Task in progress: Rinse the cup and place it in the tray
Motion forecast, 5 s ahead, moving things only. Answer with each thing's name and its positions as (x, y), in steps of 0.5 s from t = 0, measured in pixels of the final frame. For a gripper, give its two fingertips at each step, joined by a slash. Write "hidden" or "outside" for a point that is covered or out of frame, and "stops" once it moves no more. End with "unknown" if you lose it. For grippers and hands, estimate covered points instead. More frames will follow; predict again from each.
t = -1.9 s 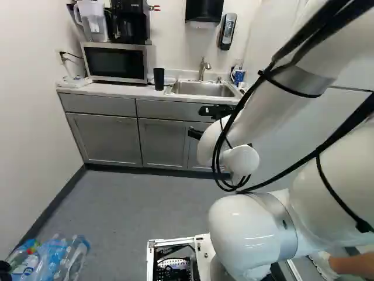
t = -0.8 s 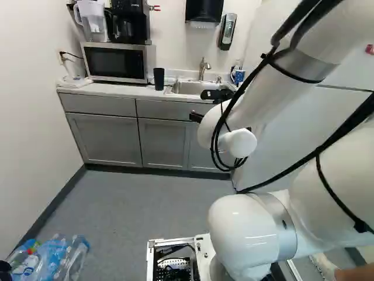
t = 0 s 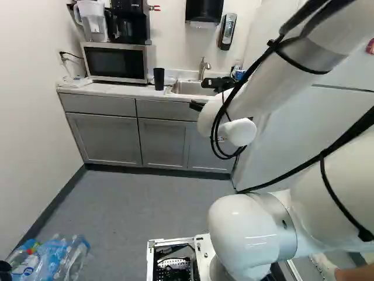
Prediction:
robot gripper: (192, 101)/(222, 104) (192, 95)/(222, 98) (192, 90)/(222, 92) (192, 84)/(222, 86) (192, 77)/(222, 80) (192, 72)/(222, 74) (193, 66)/(222, 68) (193, 60)/(222, 63) (193, 58)/(222, 60) stops

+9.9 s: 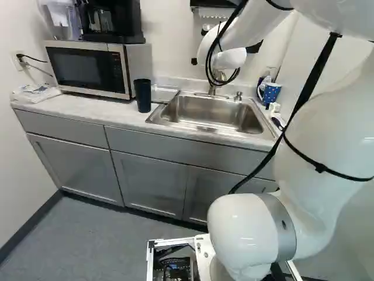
robot gripper: (194, 61)/(220, 63) (193, 62)/(219, 64) (192, 62)/(217, 64) (192, 60)/(217, 61) (192, 59)/(217, 61) (193, 60)/(218, 61) (195, 60)/(220, 62) (201, 66)/(228, 68) (206, 73)/(234, 75) (206, 86)/(236, 88) (207, 100)/(237, 102)

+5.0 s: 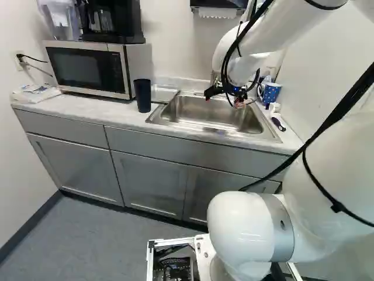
robot gripper: (207, 100)/(237, 102) (207, 101)/(238, 103) (209, 98)/(239, 100) (211, 90)/(241, 92) (211, 86)/(240, 88) (211, 82)/(238, 84) (209, 76)/(235, 77) (205, 70)/(231, 72) (199, 68)/(224, 70) (194, 66)/(219, 67) (192, 63)/(217, 64)

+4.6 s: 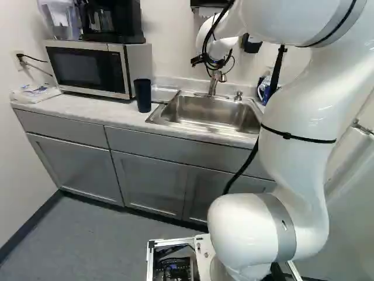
robot gripper: (193, 66)/(218, 67) (192, 63)/(216, 64) (191, 61)/(215, 62) (193, 64)/(217, 65) (197, 70)/(222, 71) (202, 77)/(228, 78) (209, 88)/(236, 90) (211, 94)/(239, 96) (213, 100)/(242, 103) (207, 100)/(236, 103) (198, 99)/(227, 101)

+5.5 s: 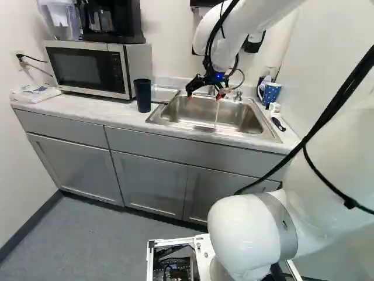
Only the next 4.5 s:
robot gripper: (189, 98)/(217, 100) (179, 99)/(207, 98) (170, 100)/(198, 98) (159, 101)/(186, 97) (148, 102)/(175, 97) (142, 103)/(168, 98) (137, 105)/(163, 99) (132, 106)/(158, 101) (129, 106)/(155, 101) (129, 106)/(154, 101)

